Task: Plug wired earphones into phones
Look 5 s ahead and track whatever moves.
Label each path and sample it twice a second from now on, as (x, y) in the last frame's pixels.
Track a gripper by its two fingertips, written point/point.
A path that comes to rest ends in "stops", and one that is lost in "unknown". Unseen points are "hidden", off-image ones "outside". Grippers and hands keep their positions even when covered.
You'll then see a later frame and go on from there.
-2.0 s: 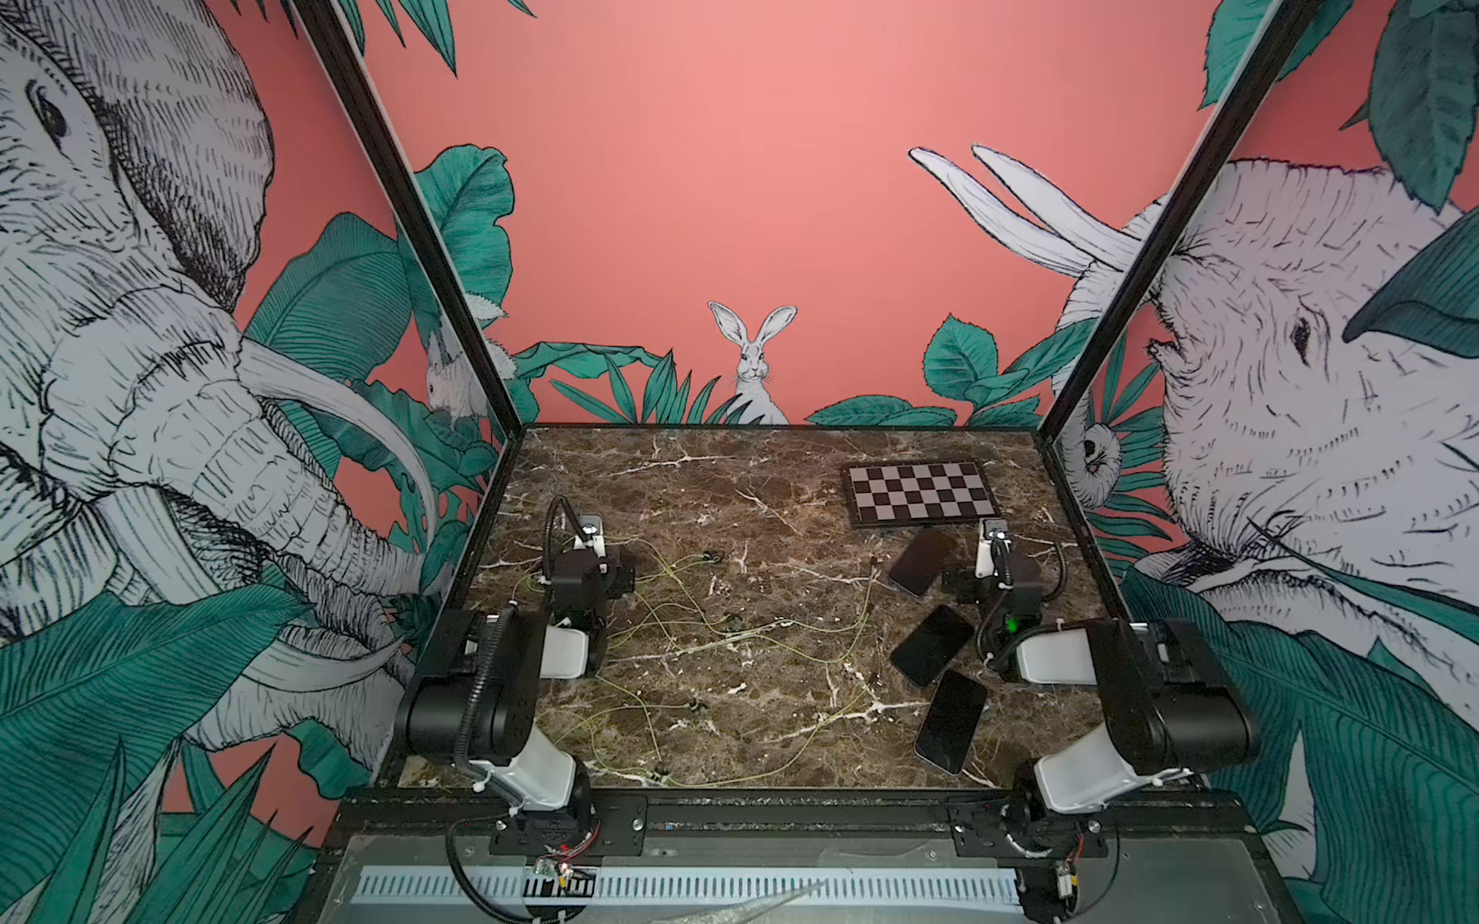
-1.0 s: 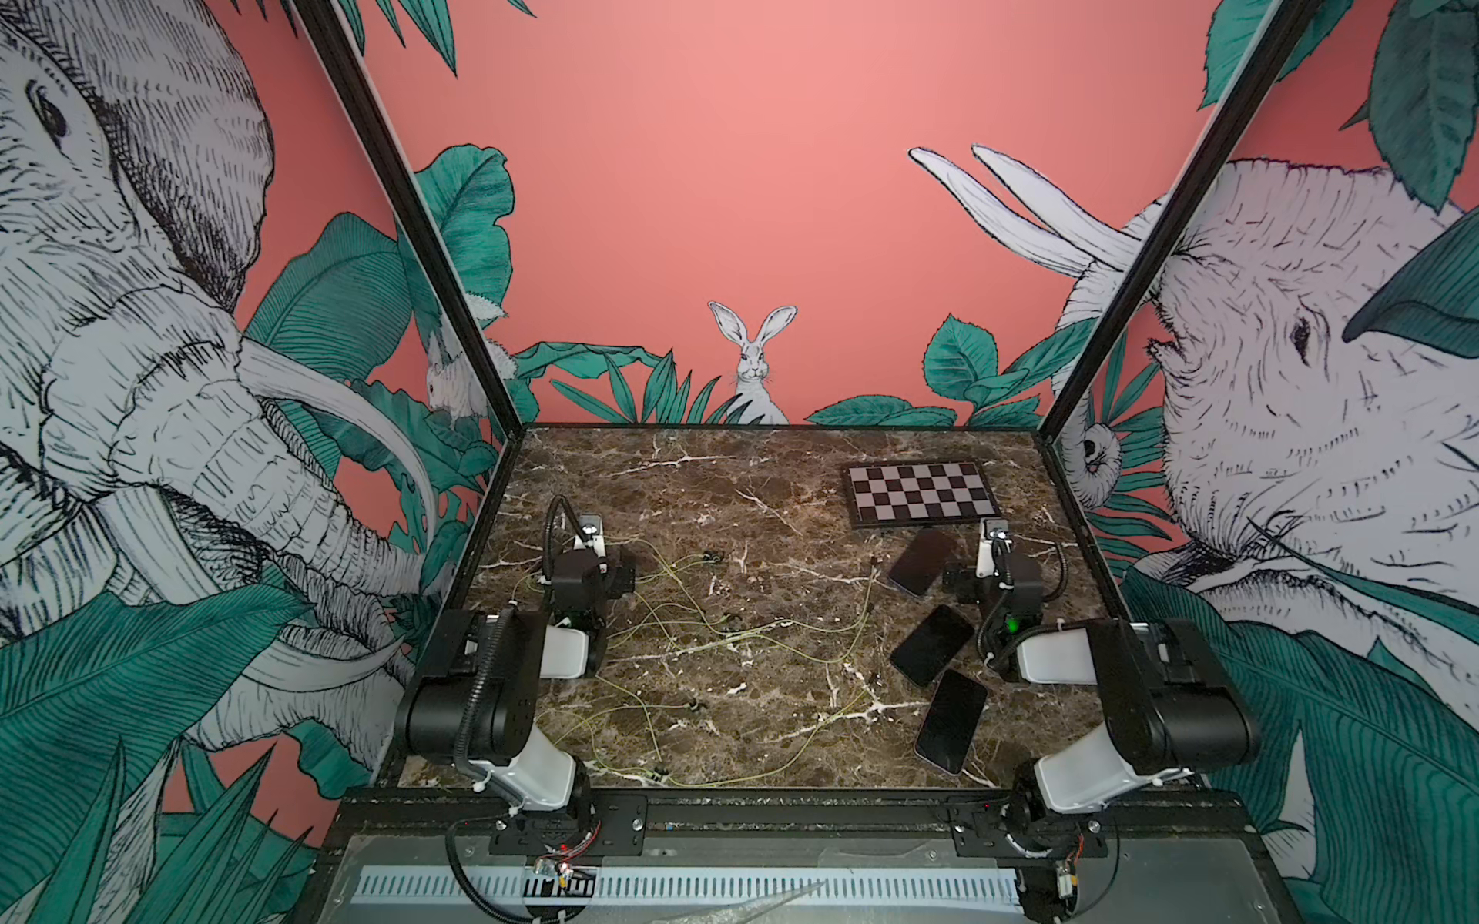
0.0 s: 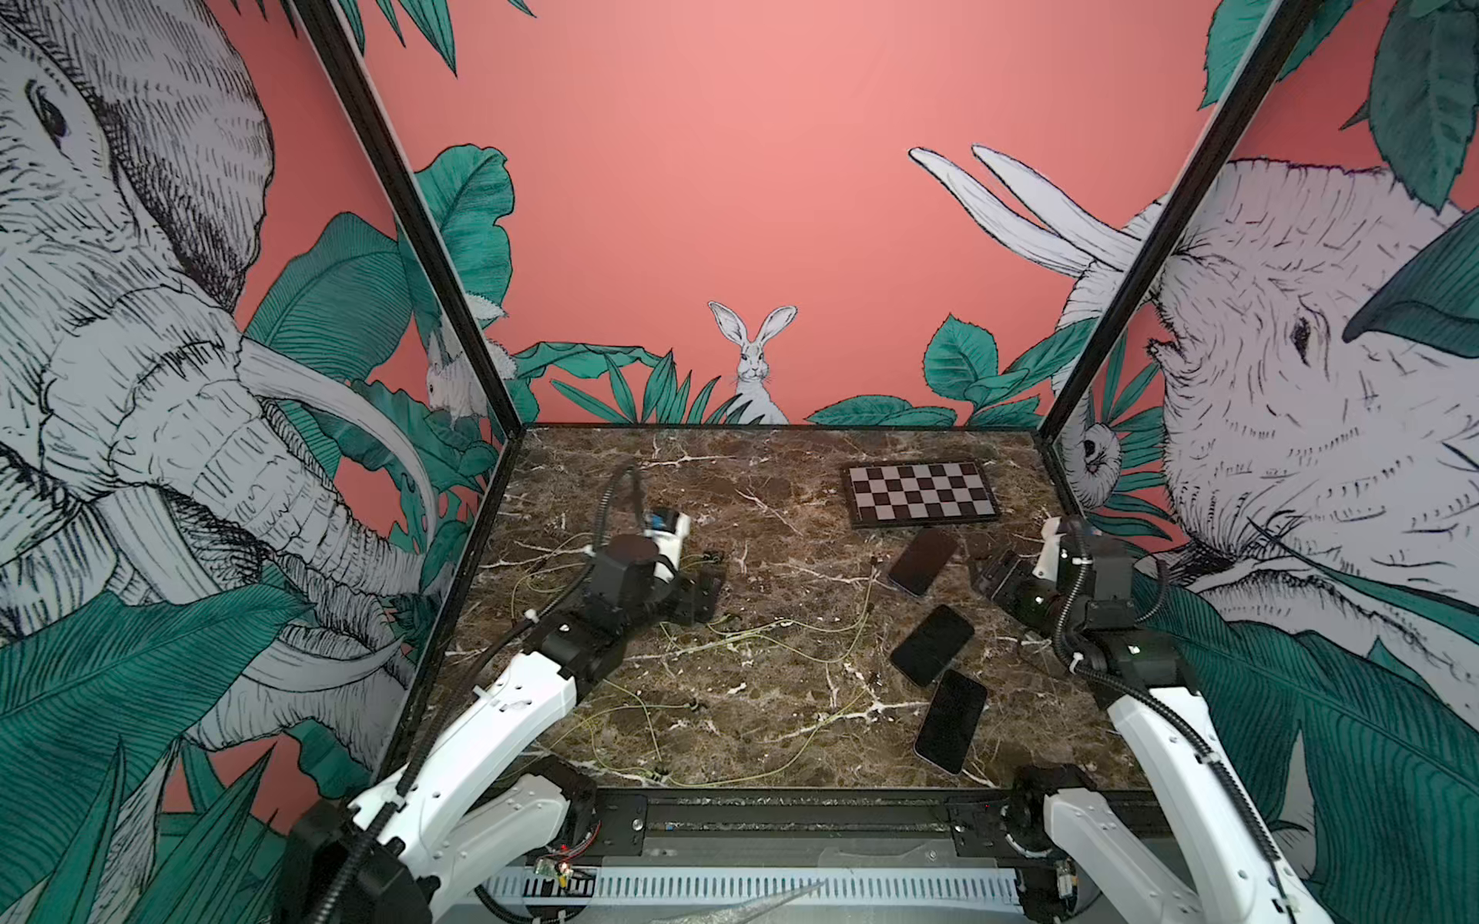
left gripper: (714, 557)/(719, 587) (789, 622)/(785, 653) (863, 687)/(851, 719) (871, 710)/(860, 738) (864, 723)/(855, 744) (864, 731)/(858, 744) (860, 733)/(857, 740) (848, 712)/(846, 719) (820, 684)/(818, 691) (776, 645)/(776, 652) (769, 634)/(769, 641)
right gripper: (973, 582)/(989, 557) (959, 619)/(973, 592) (946, 656)/(958, 628) (941, 664)/(952, 635) (938, 665)/(949, 635) (934, 665)/(945, 635) (921, 665)/(932, 633) (903, 661)/(914, 631) (880, 640)/(894, 624) (851, 629)/(869, 611) (845, 626)/(863, 610)

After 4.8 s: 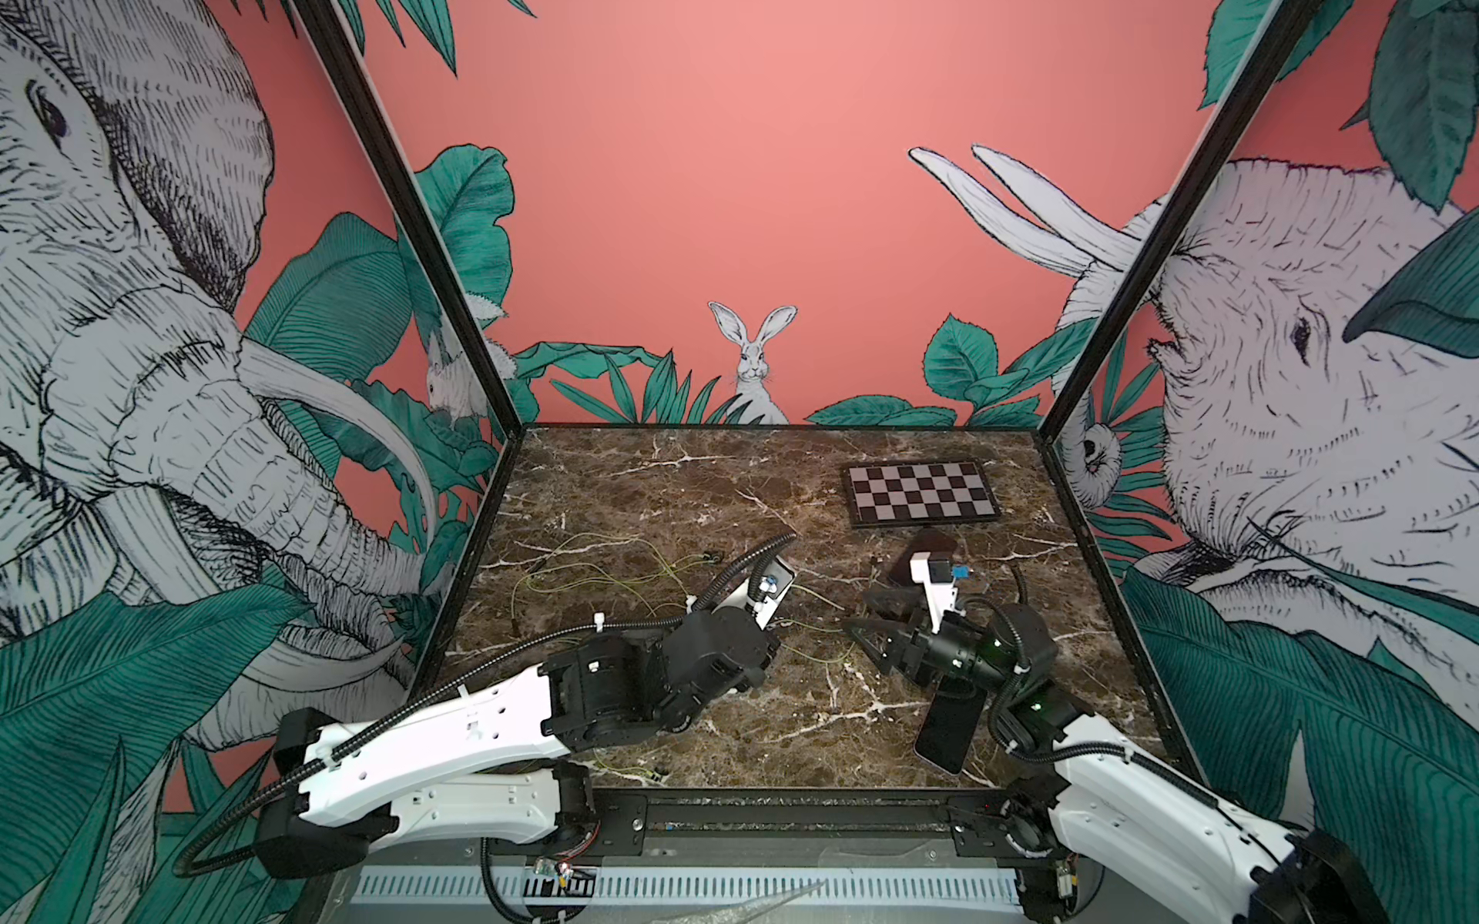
left gripper: (770, 635)/(770, 642) (768, 633)/(768, 640) (766, 631)/(766, 638) (768, 631)/(768, 638) (779, 647)/(779, 654) (806, 660)/(806, 667) (828, 654)/(828, 661) (850, 649)/(850, 656) (847, 648)/(847, 655) stops
right gripper: (846, 626)/(864, 610) (844, 625)/(860, 611) (842, 624)/(857, 612) (844, 621)/(854, 612) (849, 605)/(856, 598) (854, 605)/(861, 598) (862, 626)/(865, 618) (869, 647)/(869, 638) stops

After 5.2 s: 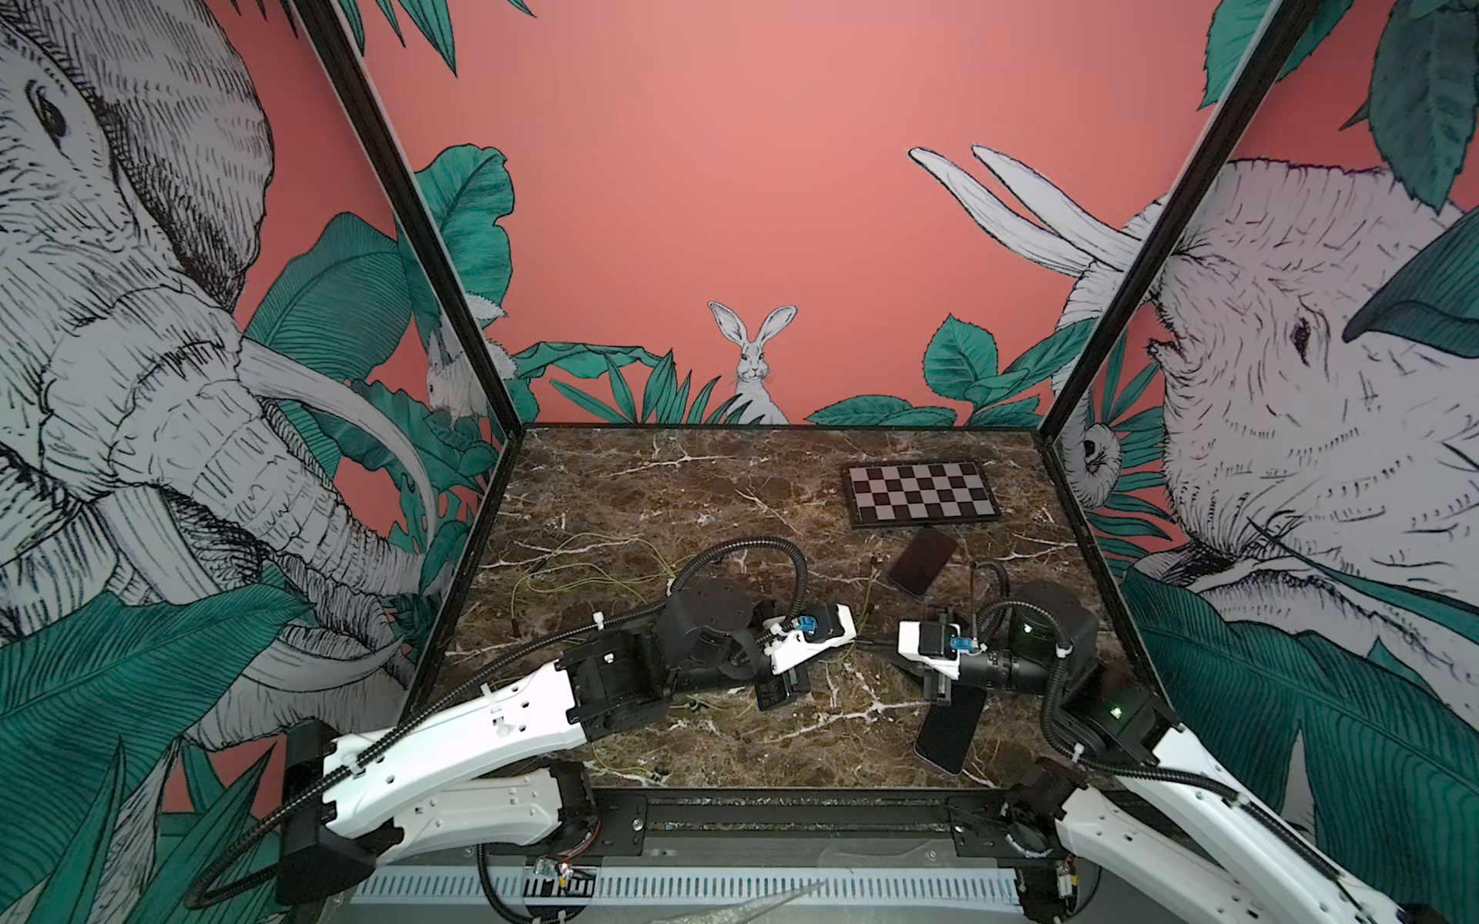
left gripper: (841, 658)/(841, 665) (846, 658)/(846, 665) (862, 644)/(862, 651) (862, 644)/(862, 651) (839, 631)/(840, 638) (802, 609)/(803, 616) (773, 593)/(775, 600) stops
right gripper: (860, 647)/(860, 640) (857, 640)/(857, 633) (855, 644)/(855, 638) (855, 649)/(855, 633) (869, 667)/(876, 644) (892, 693)/(912, 668) (913, 714)/(947, 696) (922, 717)/(974, 736) stops

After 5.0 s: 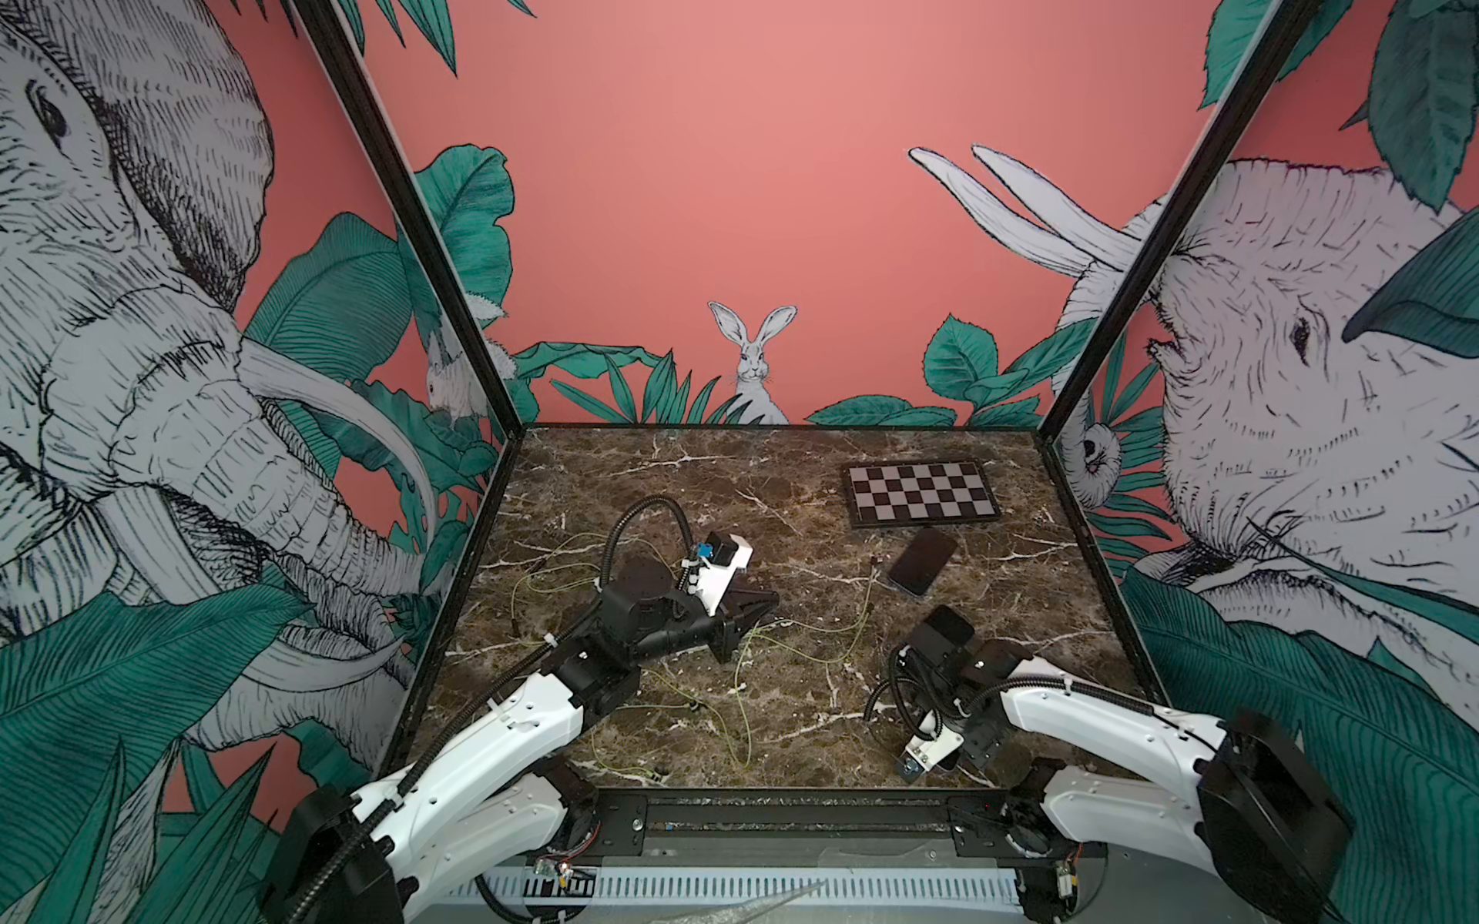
black smartphone: (950, 721) (950, 721) (931, 697) (898, 658) (877, 631) stops
left gripper: (776, 594)/(779, 601) (781, 596)/(783, 603) (772, 586)/(775, 593) (776, 586)/(779, 593) (803, 607)/(806, 614) (816, 614)/(818, 620) stops
right gripper: (929, 721)/(971, 737) (929, 721)/(971, 737) (913, 687)/(939, 717) (892, 639)/(888, 682) (883, 613)/(867, 654) stops

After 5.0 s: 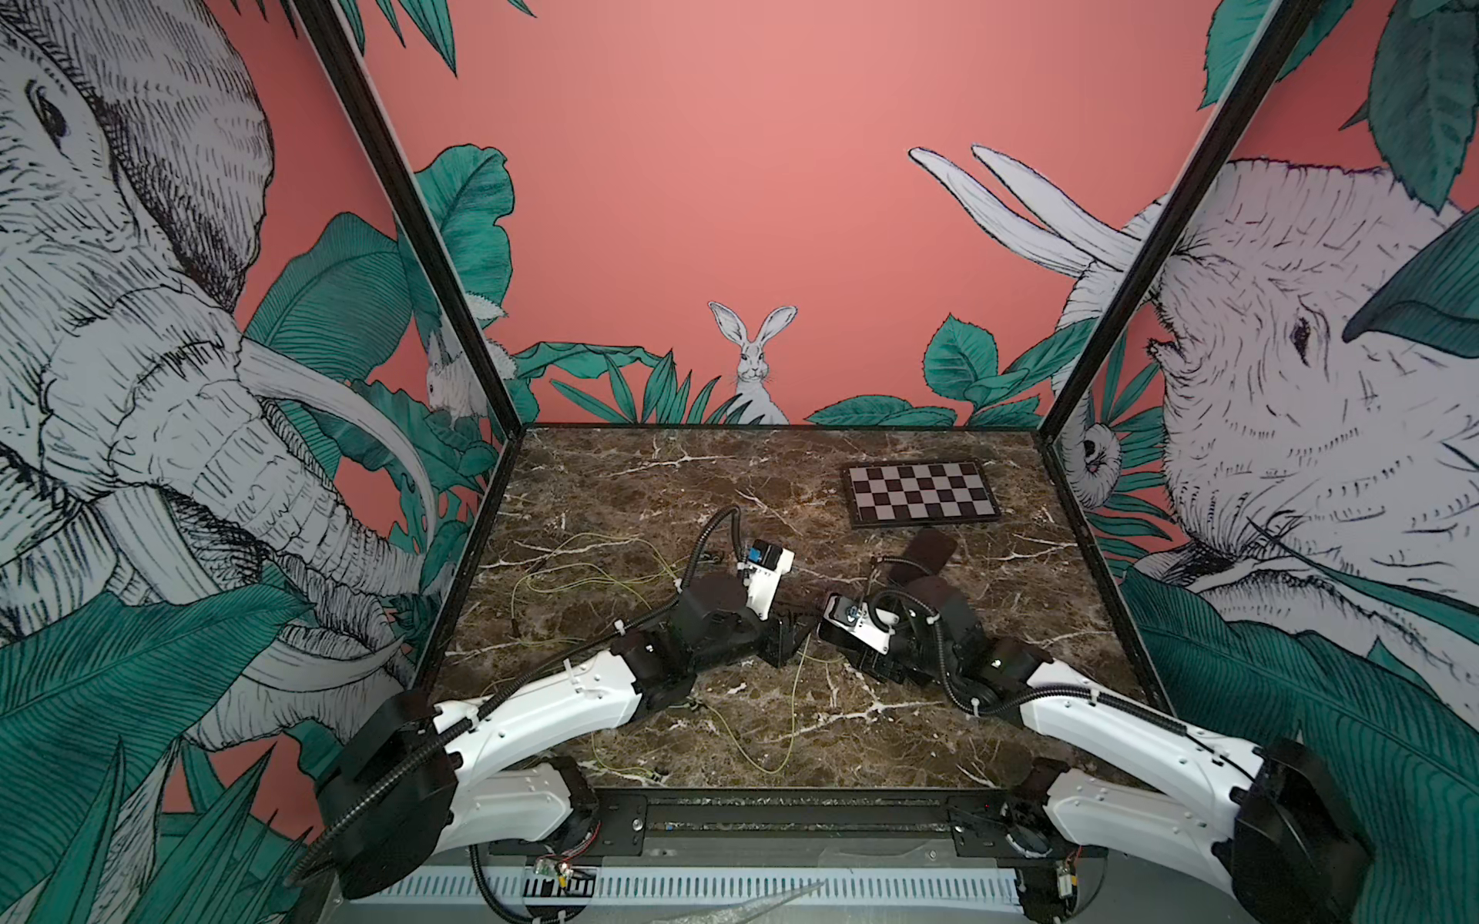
black smartphone: (871, 631) (869, 633) (869, 635) (882, 645) (920, 687) (953, 713) stops
green wired earphones: (700, 714) (700, 714) (700, 716) (704, 720) (714, 734) (723, 741) stops
left gripper: (818, 612)/(820, 619) (816, 612)/(818, 619) (818, 614)/(820, 621) (808, 609)/(807, 625) (768, 576)/(756, 598) (754, 562)/(738, 587) (750, 567)/(733, 592) (754, 569)/(738, 595) (764, 573)/(748, 598) stops
right gripper: (878, 612)/(862, 654) (876, 614)/(860, 656) (876, 617)/(860, 658) (887, 624)/(873, 668) (919, 667)/(915, 711) (946, 689)/(947, 738) (946, 672)/(947, 725) (930, 641)/(930, 690) (897, 618)/(905, 652) (873, 608)/(888, 625) (869, 610)/(879, 619)

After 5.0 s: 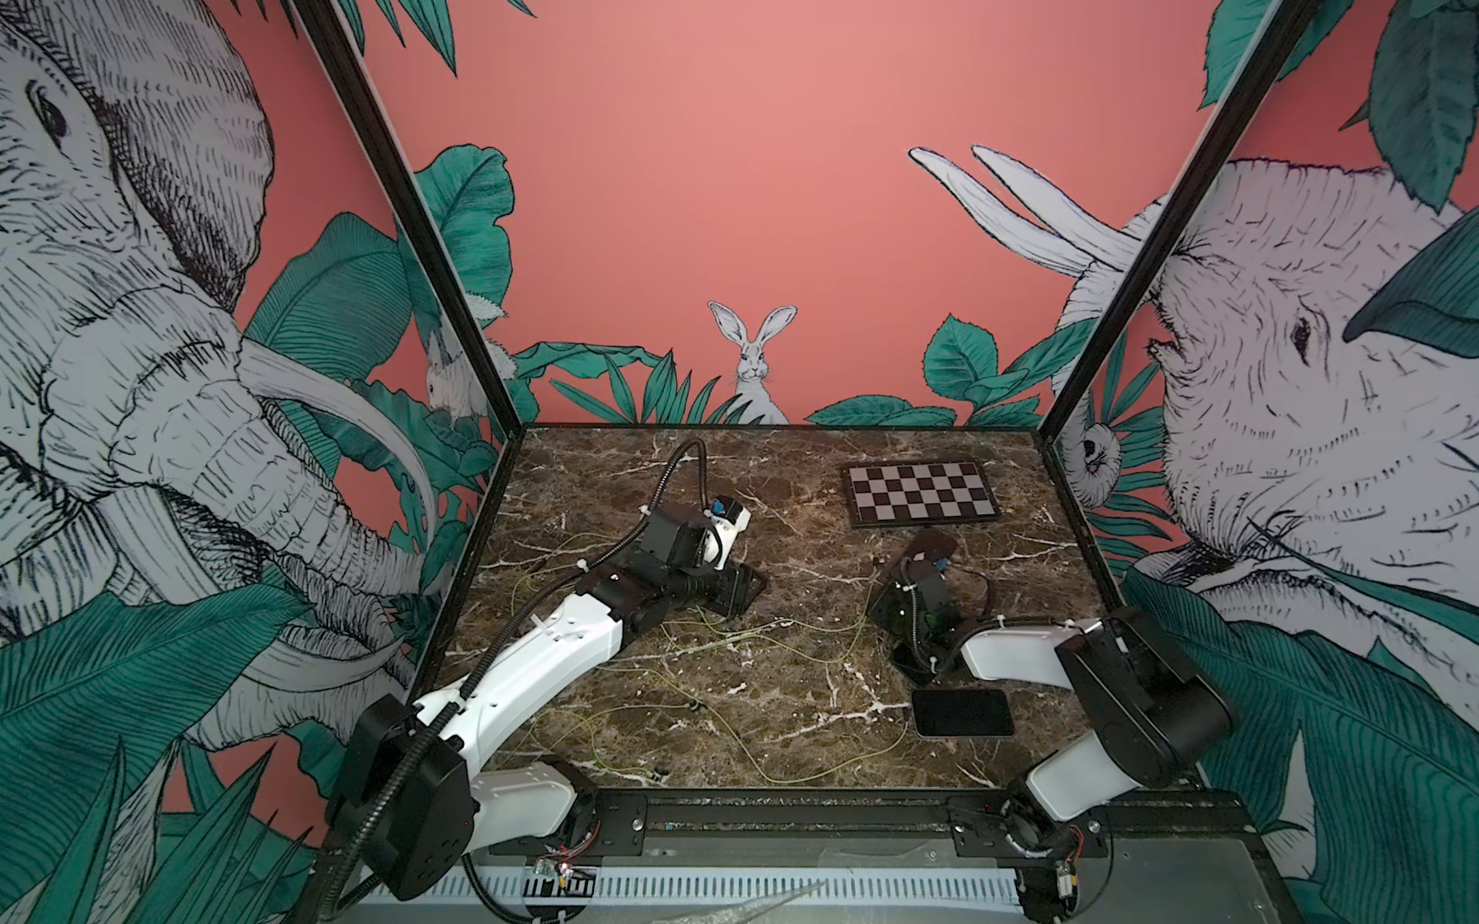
green wired earphones: (726, 633) (725, 632) (716, 628) (700, 622) stops
left gripper: (767, 575)/(751, 601) (773, 577)/(756, 601) (773, 576)/(765, 598) (753, 568)/(772, 590) (754, 561)/(767, 577) stops
right gripper: (869, 610)/(878, 619) (865, 594)/(869, 599) (838, 559)/(842, 561) (779, 535)/(782, 531) (756, 561)/(758, 556) (762, 557)/(765, 552) (759, 560)/(762, 555) (758, 562)/(761, 556) (760, 571)/(767, 553) (783, 611)/(807, 548) (869, 675)/(880, 605)

